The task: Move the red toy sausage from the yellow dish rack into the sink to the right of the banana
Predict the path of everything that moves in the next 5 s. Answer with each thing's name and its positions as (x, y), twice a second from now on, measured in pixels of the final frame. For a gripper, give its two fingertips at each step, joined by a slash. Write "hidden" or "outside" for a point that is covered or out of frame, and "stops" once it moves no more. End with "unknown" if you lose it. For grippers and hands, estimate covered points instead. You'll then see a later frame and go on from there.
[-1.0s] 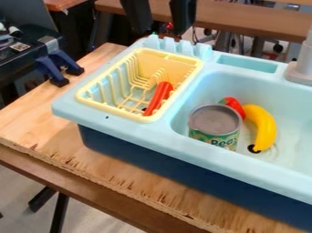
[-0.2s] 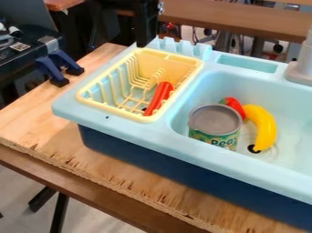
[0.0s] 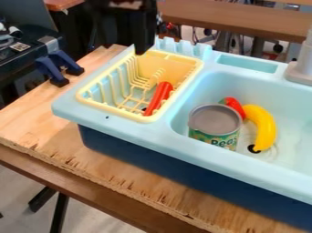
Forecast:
red toy sausage: (156, 101) (156, 101) (156, 101) (156, 101) (153, 102) (151, 101) (153, 99) (161, 70) (193, 52) (249, 76) (280, 107)
black robot gripper: (107, 47)/(140, 54) (110, 77)/(142, 83) (119, 100)/(151, 103) (130, 102)/(161, 104) (128, 109)/(157, 109) (135, 108)/(158, 109) (143, 103)/(162, 106) (153, 72)/(174, 75) (183, 51)/(209, 55) (234, 73)/(265, 76) (262, 102)/(296, 108)

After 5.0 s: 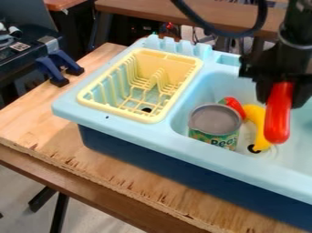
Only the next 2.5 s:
red toy sausage: (280, 107) (282, 125) (289, 136) (292, 139) (287, 141) (273, 136)
yellow toy banana: (262, 125) (262, 125) (261, 125) (258, 124) (248, 122) (244, 121)
red toy strawberry: (232, 109) (232, 109) (232, 109) (232, 109) (226, 108) (223, 108)
black robot gripper: (262, 102)/(296, 108) (266, 120)/(297, 128) (274, 132)/(304, 142) (276, 139)/(304, 152) (265, 141)/(300, 156) (259, 99)/(302, 109)

